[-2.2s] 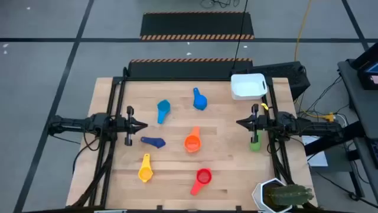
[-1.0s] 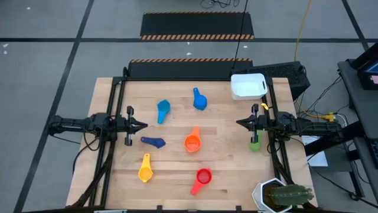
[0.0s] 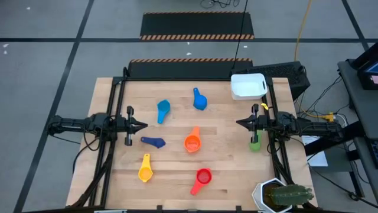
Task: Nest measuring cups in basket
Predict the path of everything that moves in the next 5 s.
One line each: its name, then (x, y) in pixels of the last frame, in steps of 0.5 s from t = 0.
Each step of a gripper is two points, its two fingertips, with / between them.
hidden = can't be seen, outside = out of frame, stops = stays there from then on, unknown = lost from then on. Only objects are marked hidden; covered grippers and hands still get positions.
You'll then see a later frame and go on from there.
robot's right gripper: (235, 123)/(235, 123) (235, 123)/(235, 123) (235, 123)/(235, 123) (235, 123)/(235, 123) (242, 116)/(242, 116) (241, 109)/(241, 109) (223, 109)/(223, 109) (210, 123)/(210, 123) (205, 131)/(205, 129) (200, 134)/(198, 127) (195, 132)/(193, 128)

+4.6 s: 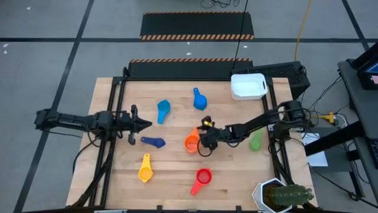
orange measuring cup: (193, 141) (192, 142) (193, 141) (198, 130) (203, 128) (203, 131) (201, 133) (200, 133) (196, 134) (199, 136) (202, 138)
robot's left gripper: (153, 124)/(153, 125) (154, 124)/(154, 125) (154, 123)/(154, 124) (158, 126)/(157, 127) (179, 127)/(179, 130) (192, 130)/(192, 141) (198, 133)/(197, 142) (195, 137)/(195, 139) (190, 139)/(190, 140) (189, 147)/(188, 148) (192, 146)/(191, 147)
robot's right gripper: (199, 134)/(197, 128) (195, 132)/(194, 129) (198, 125)/(198, 125) (210, 117)/(210, 117) (212, 119)/(212, 119) (211, 124)/(211, 124) (208, 124)/(208, 124) (207, 124)/(207, 124) (206, 127)/(206, 125) (204, 138)/(204, 132) (213, 134)/(215, 127)

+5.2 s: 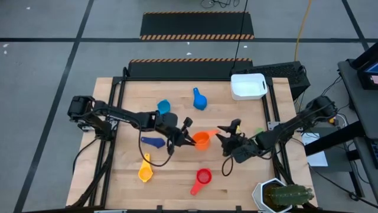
orange measuring cup: (204, 139) (206, 138) (207, 137) (208, 135) (216, 116) (230, 99) (244, 88) (237, 91) (232, 93) (239, 93) (233, 98)
white plastic basket: (249, 86) (249, 86) (249, 86) (249, 86) (249, 86) (249, 86) (249, 86) (243, 88) (238, 92) stops
robot's left gripper: (196, 144)/(195, 145) (198, 142)/(197, 143) (198, 142)/(197, 143) (198, 142)/(197, 143) (196, 114)/(196, 121) (188, 111)/(189, 121) stops
robot's right gripper: (216, 133)/(218, 126) (222, 132)/(223, 126) (220, 131)/(221, 126) (219, 131)/(219, 131) (227, 114)/(227, 114) (245, 93)/(245, 93) (253, 87)/(253, 87) (245, 90)/(245, 90) (243, 93)/(243, 93) (249, 94)/(249, 94) (242, 98)/(242, 98)

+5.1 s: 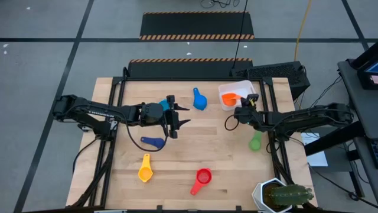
robot's left gripper: (190, 110)/(191, 119) (191, 110)/(192, 119) (192, 111)/(193, 121) (192, 111)/(193, 121) (193, 113)/(193, 123) (194, 121)/(192, 131) (194, 124)/(192, 134) stops
robot's right gripper: (241, 99)/(241, 99) (238, 101)/(238, 101) (237, 99)/(237, 99) (238, 102)/(238, 98) (242, 98)/(243, 93) (243, 96)/(246, 90) (249, 94)/(252, 87) (243, 93)/(248, 87) (227, 111)/(229, 106) (228, 114)/(229, 112) (230, 114)/(232, 109)

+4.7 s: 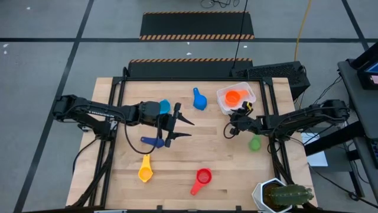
orange measuring cup: (234, 97) (234, 97) (234, 97) (232, 97) (231, 97) (231, 98) (231, 98) (232, 98) (228, 98) (224, 98) (223, 98)
white plastic basket: (236, 98) (236, 98) (235, 98) (234, 99) (233, 99) (233, 99) (233, 99) (233, 99) (229, 99) (225, 99) (224, 99)
robot's left gripper: (194, 125)/(192, 135) (195, 125)/(192, 135) (195, 125)/(192, 134) (194, 123)/(191, 133) (193, 123)/(191, 133) (193, 121)/(191, 132) (193, 122)/(191, 132) (193, 123)/(191, 133) (193, 122)/(191, 132) (193, 119)/(191, 129) (184, 92)/(187, 100)
robot's right gripper: (229, 113)/(231, 110) (228, 114)/(230, 111) (225, 109)/(225, 109) (221, 103)/(222, 103) (234, 101)/(235, 100) (234, 101)/(236, 100) (250, 93)/(252, 92) (254, 97)/(256, 96) (249, 103)/(250, 102) (246, 105)/(248, 104) (235, 104)/(236, 103)

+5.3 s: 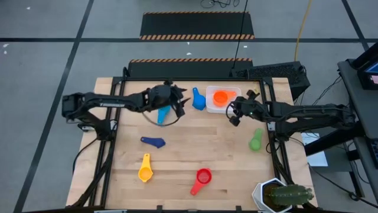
bright blue measuring cup: (198, 101) (198, 101) (198, 101) (194, 104) (187, 116) (186, 119) stops
robot's left gripper: (187, 89)/(190, 97) (196, 92)/(198, 100) (199, 96)/(201, 103) (192, 104)/(194, 111) (189, 107)/(190, 115) (185, 107)/(189, 113) (188, 115)/(192, 122) (184, 111)/(188, 118) (183, 114)/(187, 121) (191, 127)/(192, 135) (182, 116)/(185, 123)
robot's right gripper: (230, 104)/(231, 102) (231, 106)/(232, 104) (232, 105)/(233, 103) (232, 106)/(233, 104) (230, 107)/(232, 105) (228, 107)/(229, 105) (222, 115)/(223, 113) (213, 122)/(213, 120) stops

